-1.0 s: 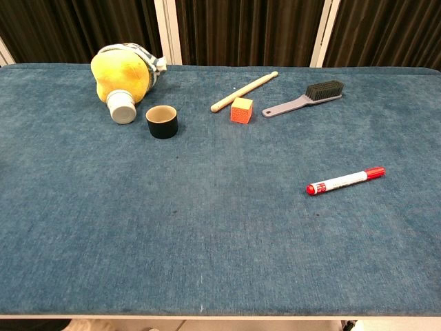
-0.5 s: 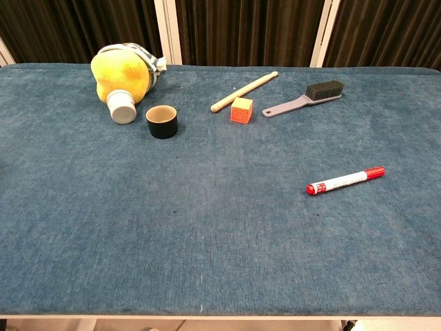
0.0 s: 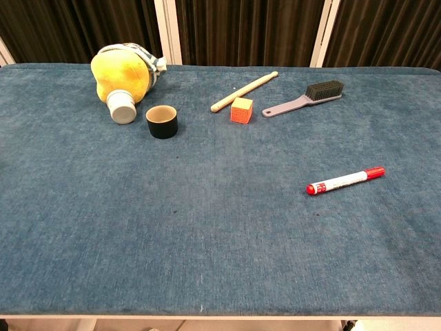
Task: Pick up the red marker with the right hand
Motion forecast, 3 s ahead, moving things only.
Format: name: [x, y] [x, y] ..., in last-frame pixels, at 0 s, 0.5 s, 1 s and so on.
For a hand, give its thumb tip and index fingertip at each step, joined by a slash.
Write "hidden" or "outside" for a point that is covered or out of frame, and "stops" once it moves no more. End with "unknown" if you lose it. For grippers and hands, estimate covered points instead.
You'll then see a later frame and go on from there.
red and white marker: [346, 181] [346, 181] [346, 181] [346, 181] [346, 181] [336, 172] [332, 89]
right robot hand: outside [410, 195]/[378, 151] [378, 193]/[360, 165] [356, 186]/[349, 169] [347, 187]/[347, 176] [339, 178]/[339, 168] [334, 98]/[336, 84]

